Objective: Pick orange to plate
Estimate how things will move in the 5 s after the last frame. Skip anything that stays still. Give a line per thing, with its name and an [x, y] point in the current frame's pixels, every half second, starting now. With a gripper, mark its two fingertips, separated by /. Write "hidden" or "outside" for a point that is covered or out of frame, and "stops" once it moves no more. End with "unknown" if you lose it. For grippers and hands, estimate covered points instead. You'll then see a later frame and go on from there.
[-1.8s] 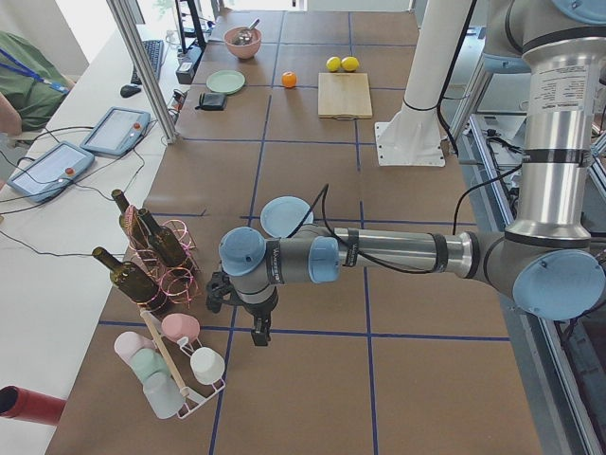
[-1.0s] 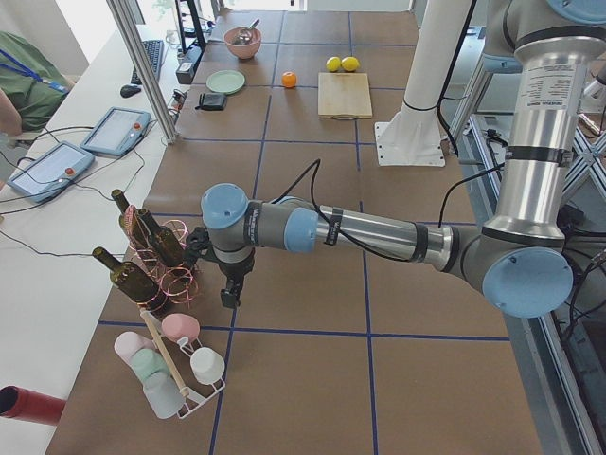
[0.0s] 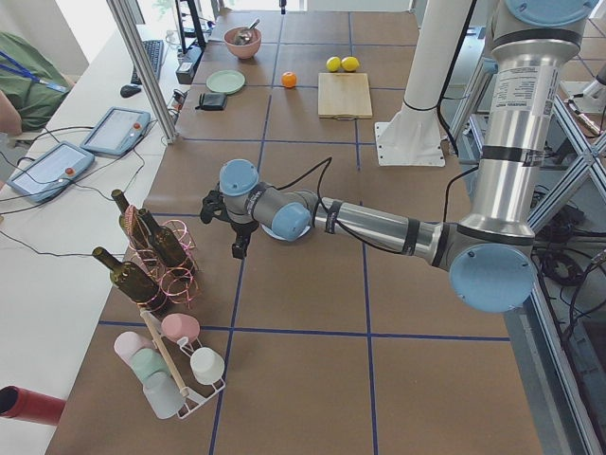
light blue plate: [287, 217] [287, 217] [287, 217] [287, 217] [287, 217] [287, 216] [287, 215] [274, 191] [257, 160] [267, 146] [284, 136]
robot's left gripper: [244, 254]/[254, 227] [264, 247]/[268, 223] [277, 248]/[280, 226] [283, 249]/[285, 228] [284, 250]/[286, 231] [284, 246]/[286, 236] [285, 237]/[285, 237] [275, 223]/[275, 222] [250, 180]/[250, 179] [272, 147]/[272, 146] [290, 148]/[290, 147]

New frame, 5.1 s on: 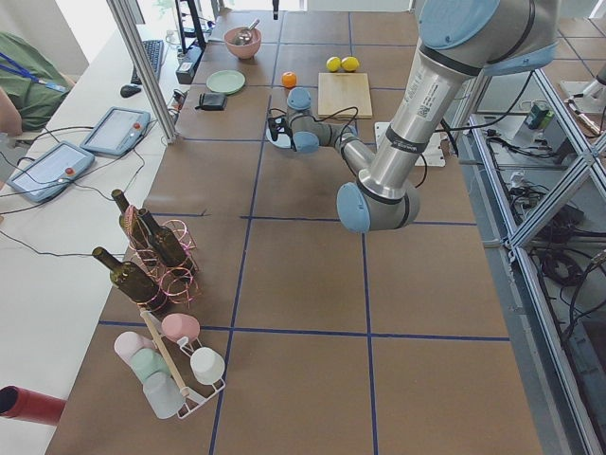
robot's left gripper: [293, 148]/[293, 147] [296, 150]/[295, 144] [286, 154]/[283, 134] [276, 156]/[277, 137] [265, 157]/[269, 139] [264, 158]/[267, 139] [264, 158]/[267, 140] [264, 159]/[267, 140] [257, 159]/[262, 141] [247, 175]/[258, 159] [238, 195]/[252, 179]
robot's right gripper: [276, 20]/[276, 14] [277, 23]/[276, 16] [276, 37]/[277, 29] [281, 61]/[281, 52] [287, 76]/[287, 66] [290, 83]/[289, 72] [289, 86]/[288, 75] [288, 86]/[287, 77] [281, 86]/[279, 78] [280, 97]/[279, 88] [288, 125]/[288, 115]

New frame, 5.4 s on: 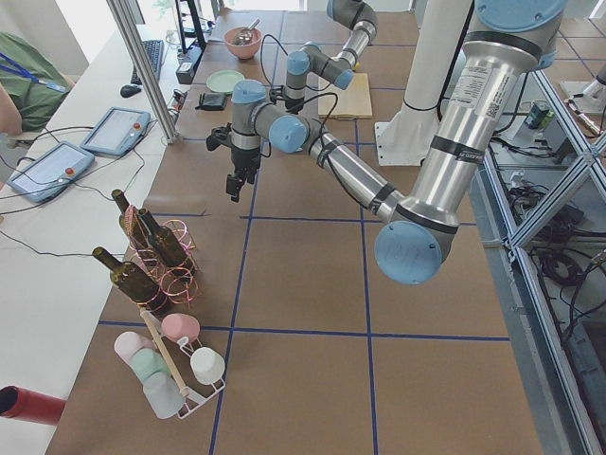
robot's left gripper: [236, 201]/[250, 184] [235, 202]/[249, 186] [223, 216]/[241, 199] [236, 266]/[251, 241] [243, 291]/[254, 261] [246, 302]/[256, 271] [258, 316]/[266, 284] [270, 328]/[276, 294] [273, 334]/[278, 300] stops
robot's right gripper: [293, 135]/[292, 124] [289, 135]/[289, 121] [281, 105]/[281, 92] [274, 63]/[272, 52] [275, 30]/[272, 22] [285, 16]/[282, 9] [292, 9]/[290, 3] [294, 4]/outside stops

